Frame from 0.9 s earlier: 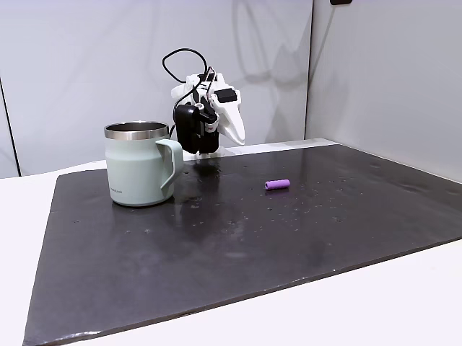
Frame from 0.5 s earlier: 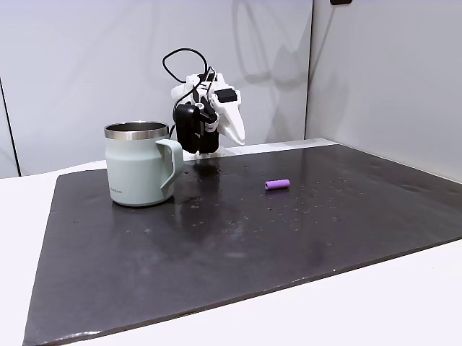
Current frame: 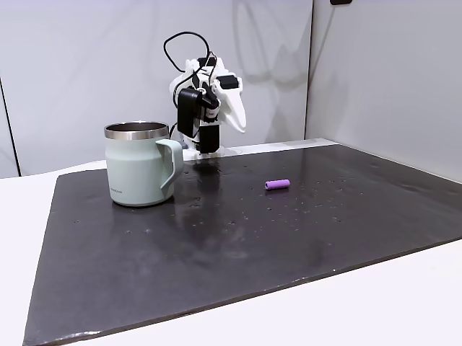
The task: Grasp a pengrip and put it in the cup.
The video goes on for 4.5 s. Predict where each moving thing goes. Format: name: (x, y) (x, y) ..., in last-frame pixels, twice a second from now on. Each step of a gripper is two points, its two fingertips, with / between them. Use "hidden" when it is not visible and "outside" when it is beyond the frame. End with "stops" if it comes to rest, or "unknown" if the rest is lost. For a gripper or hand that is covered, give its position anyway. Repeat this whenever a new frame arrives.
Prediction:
purple pen grip: (277, 185) (277, 185) (277, 185) (277, 185) (277, 185) (275, 183) (270, 154) (254, 110) (216, 84) (153, 81)
white robot gripper: (244, 128)/(243, 133) (260, 98)/(258, 102) (289, 118)/(276, 123) (287, 155)/(276, 153) (285, 184)/(275, 176) (278, 190)/(272, 183) (271, 158)/(270, 154) (254, 112)/(253, 110) (215, 85)/(216, 84) (147, 79)/(153, 79)

